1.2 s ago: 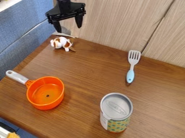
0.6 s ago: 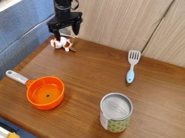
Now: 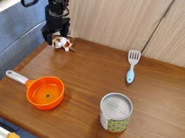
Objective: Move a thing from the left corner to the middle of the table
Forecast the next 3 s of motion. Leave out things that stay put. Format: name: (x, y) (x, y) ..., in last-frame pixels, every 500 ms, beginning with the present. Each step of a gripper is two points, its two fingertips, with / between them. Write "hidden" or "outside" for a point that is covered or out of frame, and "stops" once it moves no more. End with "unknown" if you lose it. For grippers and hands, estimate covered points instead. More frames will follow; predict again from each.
white and brown plush dog: (62, 43) (59, 43) (61, 40) (64, 33) (73, 40) (76, 68) (77, 82)
black robot gripper: (50, 45)/(64, 38) (49, 49)/(59, 41) (50, 45)/(59, 38) (53, 37)/(62, 30) (60, 43)/(72, 36) (64, 67)/(78, 63) (67, 79)/(81, 78)

